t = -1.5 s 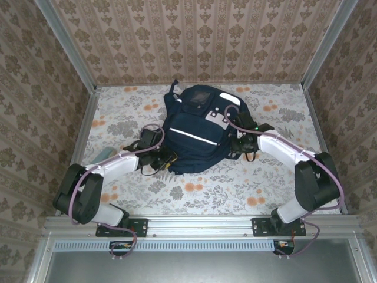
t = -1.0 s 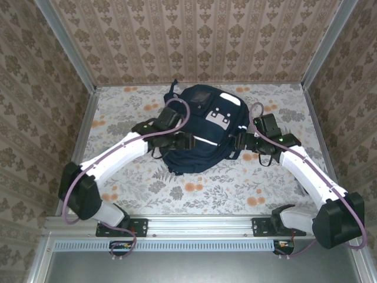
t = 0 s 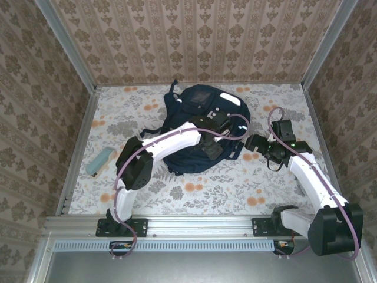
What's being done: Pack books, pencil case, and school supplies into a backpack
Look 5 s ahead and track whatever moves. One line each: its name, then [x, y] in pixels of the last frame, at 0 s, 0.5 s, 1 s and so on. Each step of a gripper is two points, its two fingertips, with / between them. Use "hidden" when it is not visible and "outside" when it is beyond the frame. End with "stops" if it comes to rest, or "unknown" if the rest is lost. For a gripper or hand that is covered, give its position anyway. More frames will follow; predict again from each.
navy backpack: [203, 129] [200, 127] [197, 126] [196, 125] [197, 125] [199, 126] [204, 126] [209, 124] [209, 124] [211, 123] [213, 121]
left gripper: [221, 152]/[213, 159] [213, 148]/[206, 154] [205, 144]/[200, 149] [202, 142]/[197, 147] [203, 141]/[198, 147] [205, 139]/[201, 146] [207, 139]/[201, 147] [204, 141]/[196, 148] [202, 141]/[195, 146] [200, 137]/[195, 140] [199, 134]/[195, 137]
right gripper: [248, 138]/[245, 147] [237, 132]/[236, 141] [226, 126]/[227, 135] [221, 129]/[223, 137] [220, 133]/[222, 141] [215, 141]/[217, 150] [226, 134]/[227, 142] [239, 124]/[238, 132] [240, 125]/[238, 133] [236, 130]/[235, 138] [231, 139]/[230, 149]

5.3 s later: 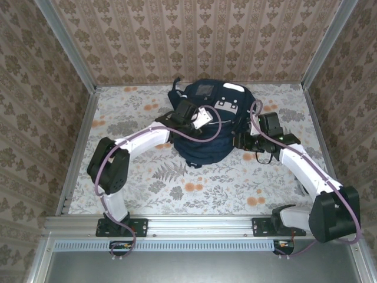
navy backpack: [211, 121] [201, 124] stops
left gripper: [197, 133]/[193, 137] [187, 134]/[183, 137] [188, 133]/[183, 137] [189, 131]/[185, 135] [193, 130]/[189, 135] [198, 131]/[195, 136] [200, 131]/[196, 136] [198, 129]/[196, 135] [206, 133]/[205, 143] [212, 137]/[211, 148] [211, 137]/[211, 146]
right gripper: [234, 136]/[233, 146] [221, 133]/[223, 142] [220, 134]/[222, 143] [221, 134]/[224, 142] [212, 138]/[213, 147] [218, 132]/[217, 140] [222, 126]/[231, 140] [220, 125]/[230, 137] [217, 124]/[227, 134] stops

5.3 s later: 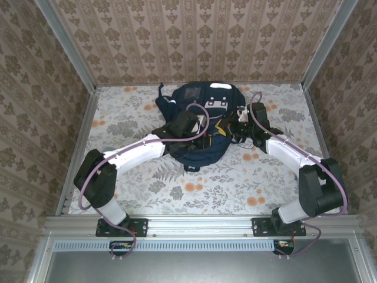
navy backpack: [203, 123] [201, 125] [199, 127] stops
black notebook: [307, 174] [307, 174] [307, 174] [307, 174] [307, 174] [307, 174] [302, 169] [280, 154] [272, 150] [256, 150] [251, 153]
left gripper: [211, 137]/[210, 145] [192, 139]/[191, 148] [174, 141]/[172, 151] [163, 142]/[162, 152] [181, 137]/[180, 148] [186, 135]/[184, 147] [187, 135]/[185, 146] [189, 133]/[186, 145] [190, 134]/[188, 145] [191, 134]/[189, 145] [194, 134]/[191, 145]
right gripper: [216, 126]/[224, 135] [217, 126]/[226, 135] [218, 127]/[227, 135] [222, 126]/[229, 134] [242, 124]/[242, 132] [283, 148]/[289, 154] [280, 151]/[288, 158] [265, 143]/[272, 150] [260, 140]/[267, 147] [247, 140]/[254, 146] [239, 143]/[242, 152]

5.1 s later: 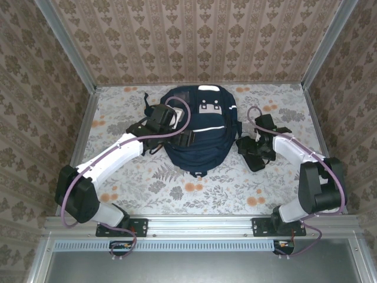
black notebook: [251, 154] [250, 154] [252, 153] [254, 151] [254, 146] [236, 139] [219, 133] [208, 130] hidden hidden hidden
left gripper: [194, 134]/[191, 145] [202, 137]/[197, 147] [204, 142]/[197, 149] [203, 143]/[194, 147] [196, 138]/[191, 140] [199, 121]/[194, 124] [201, 119]/[197, 123] [204, 117]/[199, 122] [205, 117]/[201, 122] [207, 117]/[203, 122] [212, 115]/[208, 121]
right gripper: [237, 144]/[240, 154] [235, 152]/[237, 162] [238, 157]/[243, 164] [242, 158]/[248, 163] [242, 153]/[247, 159] [233, 141]/[233, 152] [213, 137]/[228, 146] [212, 130]/[225, 142] [210, 128]/[222, 140] [211, 129]/[220, 138] [218, 130]/[224, 140]

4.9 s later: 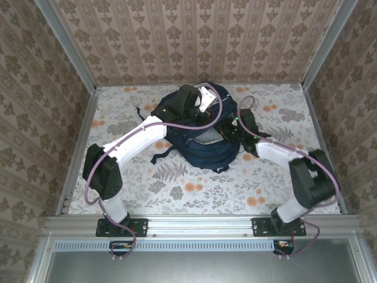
navy backpack: [200, 126] [204, 124] [207, 123] [208, 122] [209, 121] [209, 121] [209, 121] [209, 119] [209, 118] stops
left gripper: [209, 117]/[205, 121] [223, 110]/[219, 119] [203, 117]/[203, 126] [189, 124]/[186, 134] [192, 126]/[184, 136] [192, 126]/[184, 136] [192, 127]/[185, 136] [192, 129]/[186, 136] [193, 128]/[186, 137] [195, 127]/[187, 138] [196, 126]/[188, 139]
right gripper: [216, 127]/[224, 138] [225, 138]/[226, 148] [217, 144]/[216, 154] [207, 144]/[206, 154] [201, 142]/[201, 152] [196, 143]/[198, 152] [196, 144]/[201, 150] [197, 144]/[202, 149] [198, 141]/[201, 147] [200, 136]/[200, 145] [203, 133]/[203, 143]

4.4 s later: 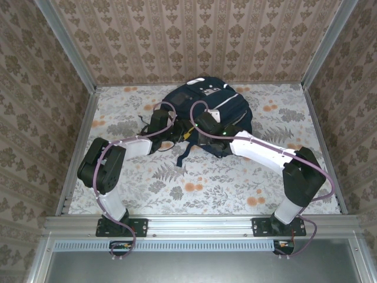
navy backpack: [208, 116] [208, 116] [207, 116] [208, 116] [209, 116] [209, 117] [208, 117] [206, 120] [202, 124] [194, 126] [192, 127]
left gripper: [194, 127]/[187, 138] [196, 126]/[188, 139] [197, 124]/[188, 139] [199, 125]/[193, 135] [199, 126]/[195, 134] [199, 127]/[195, 134] [199, 127]/[194, 134] [190, 126]/[183, 134] [175, 123]/[166, 134] [165, 130]/[156, 146] [167, 133]/[159, 148]
right gripper: [200, 136]/[199, 145] [202, 134]/[202, 144] [205, 131]/[205, 142] [202, 134]/[202, 144] [201, 137]/[203, 146] [200, 140]/[204, 146] [201, 139]/[203, 146] [202, 140]/[203, 148] [201, 141]/[204, 150] [182, 140]/[184, 148] [177, 140]/[179, 148]

